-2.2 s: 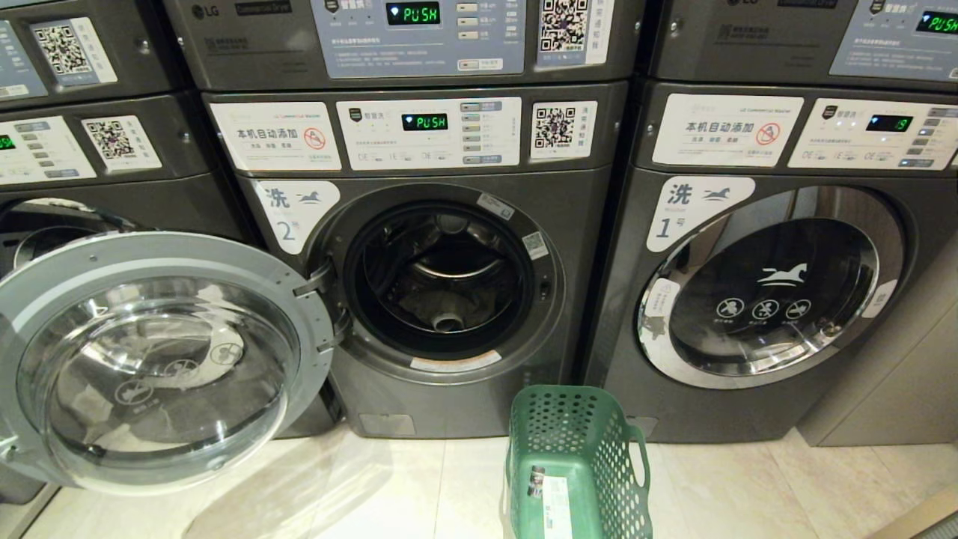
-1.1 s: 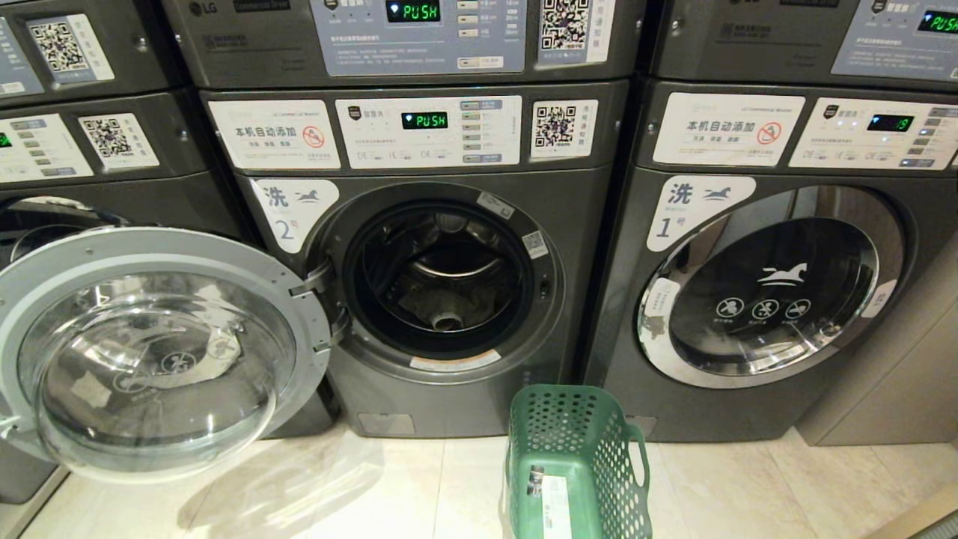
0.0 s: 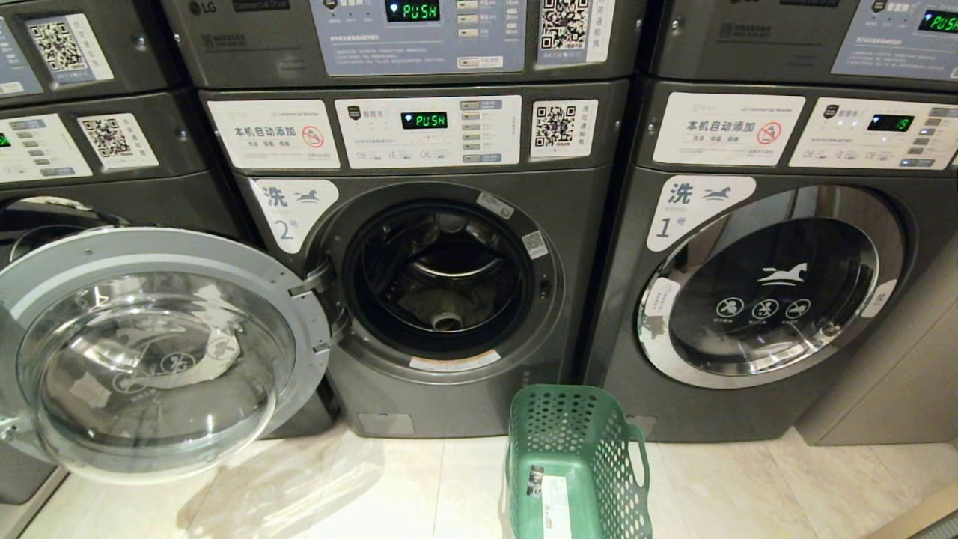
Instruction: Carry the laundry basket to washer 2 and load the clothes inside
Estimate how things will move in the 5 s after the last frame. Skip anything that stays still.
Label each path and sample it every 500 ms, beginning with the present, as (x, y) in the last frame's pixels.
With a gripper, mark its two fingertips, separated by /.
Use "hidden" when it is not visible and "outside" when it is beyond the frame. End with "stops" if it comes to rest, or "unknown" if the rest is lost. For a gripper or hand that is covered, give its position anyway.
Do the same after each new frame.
round glass washer door with chrome rim: (148, 350) (149, 358) (150, 365) (151, 375) (151, 389) (175, 399) (242, 400) (309, 401) (376, 377) (421, 329) (432, 310)
robot's left gripper: outside outside/(2, 310) (6, 317)/(9, 316) outside outside (18, 339)/(20, 337) (71, 349)/(74, 347) (170, 345)/(173, 343) (281, 332)/(282, 330) (363, 278)/(365, 276) (438, 279)/(439, 278)

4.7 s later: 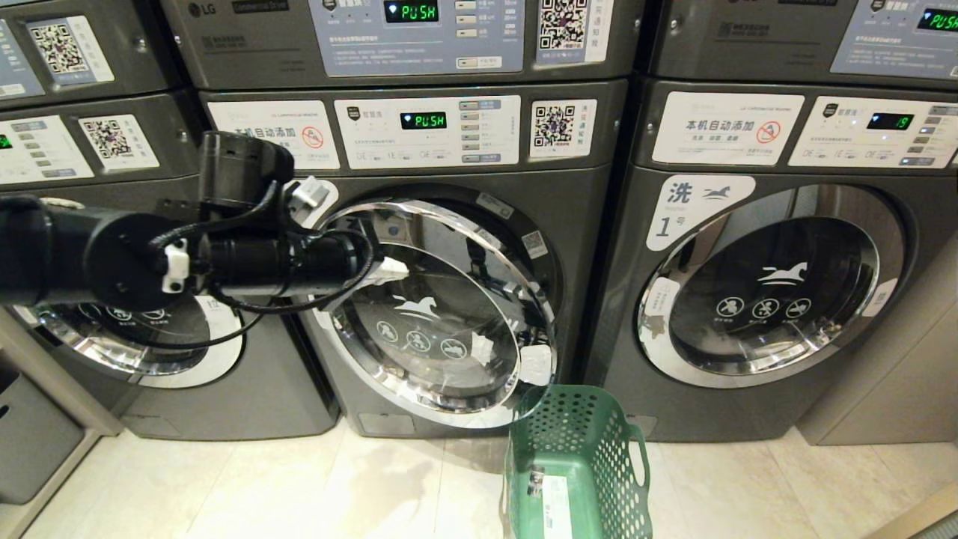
round glass washer door with chrome rim: (430, 313) (434, 307) (432, 308) (433, 305) (433, 305) (433, 304) (433, 300) (434, 294) (435, 287) stops
robot's left gripper: (398, 271)/(400, 270) (465, 272)/(466, 271) (477, 263)/(478, 262) (475, 284)/(477, 283) (478, 276)/(480, 276) (477, 276)/(479, 275) (475, 271)/(476, 270) (444, 258)/(446, 258) (396, 263)/(398, 263) (381, 252)/(383, 252) (379, 258)/(381, 257)
robot's right gripper: outside outside (930, 321)/(932, 321) (685, 409)/(686, 409) (580, 365)/(581, 365) (543, 339)/(545, 339) (536, 327)/(537, 327) (548, 311)/(550, 311) (553, 297)/(555, 297) (549, 305)/(551, 305) (549, 307)/(550, 307)

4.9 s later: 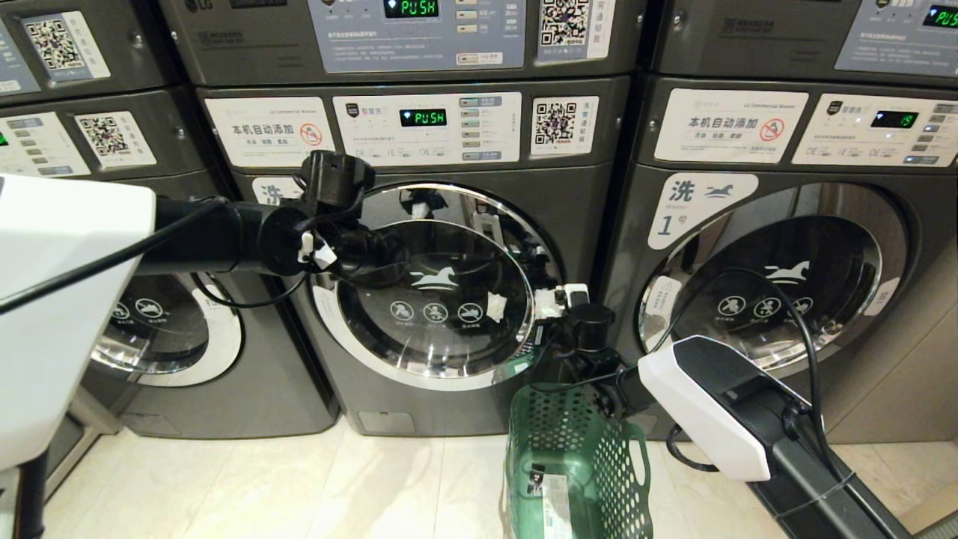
round glass washer door with chrome rim: (434, 286) (433, 272) (431, 258) (430, 245) (430, 239) (430, 234) stops
robot's left gripper: (380, 256)/(382, 256) (379, 260)/(381, 260) (379, 263)/(381, 262) (376, 267)/(378, 266) (371, 272)/(373, 272) (366, 272)/(369, 271) (353, 271)/(356, 270) (334, 274)/(337, 274) (324, 274)/(326, 273) stops
robot's right gripper: (549, 307)/(550, 307) (549, 306)/(551, 306) (549, 301)/(551, 301) (551, 286)/(553, 286) (554, 273)/(555, 273) (557, 254)/(559, 254) (558, 251)/(560, 251) (560, 254)/(562, 254) (560, 252)/(562, 252) (564, 248)/(566, 248) (568, 290)/(570, 290)

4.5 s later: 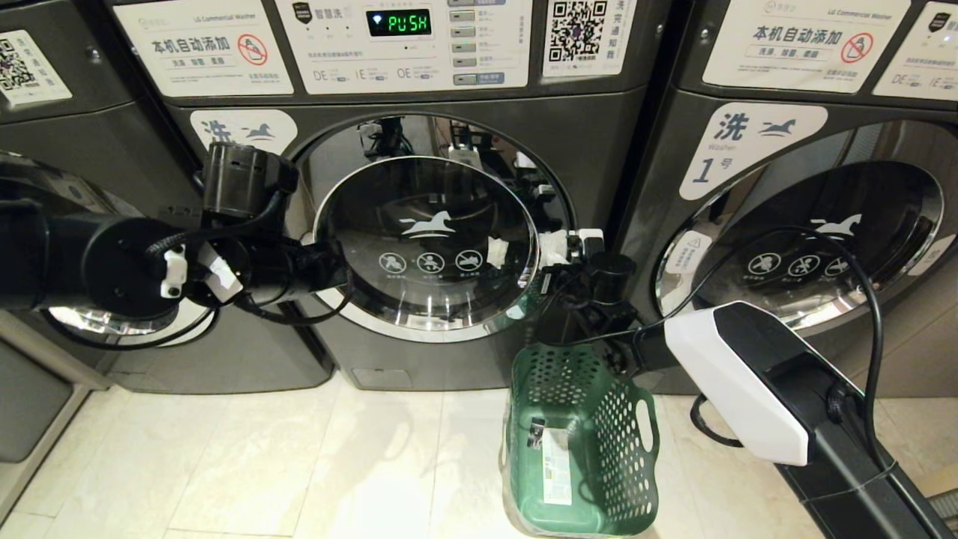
round glass washer door with chrome rim: (428, 228) (428, 228) (428, 229) (428, 229) (428, 229) (428, 229) (428, 229) (428, 229) (428, 229) (430, 243) (433, 262)
robot's left gripper: (324, 275)/(327, 275) (325, 279)/(327, 279) (310, 288)/(313, 287) (174, 283)/(177, 282) (131, 377)/(135, 376) outside outside outside outside stops
robot's right gripper: (564, 247)/(566, 247) (570, 293)/(572, 293) (646, 375)/(648, 374) (842, 404)/(845, 404) (927, 520)/(931, 520) outside outside outside stops

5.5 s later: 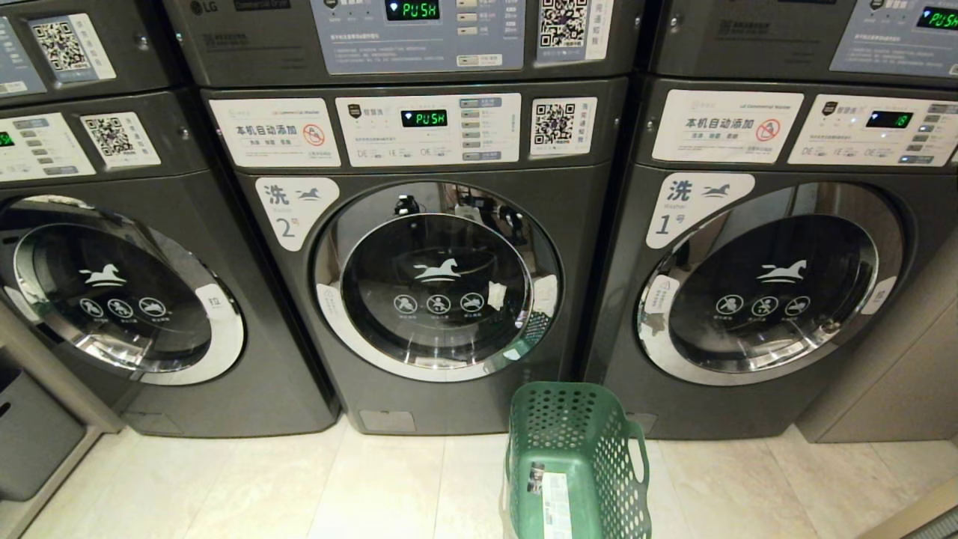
round glass washer door with chrome rim: (436, 283) (435, 281) (430, 280) (396, 277) (388, 277) (357, 277) (332, 283) (320, 294) (308, 305) stops

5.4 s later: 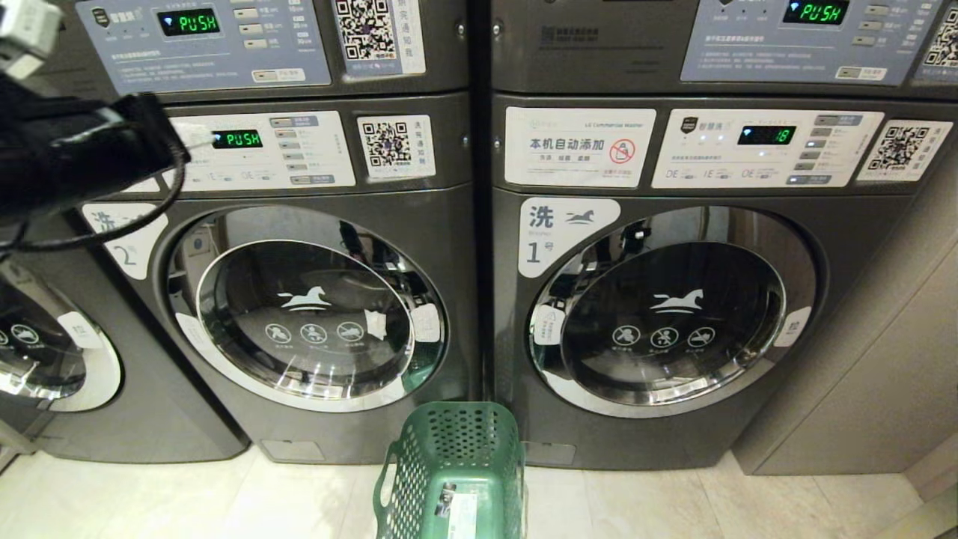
robot's left gripper: (209, 141)/(212, 140) (266, 165)/(268, 164) (282, 155)/(284, 155) stops

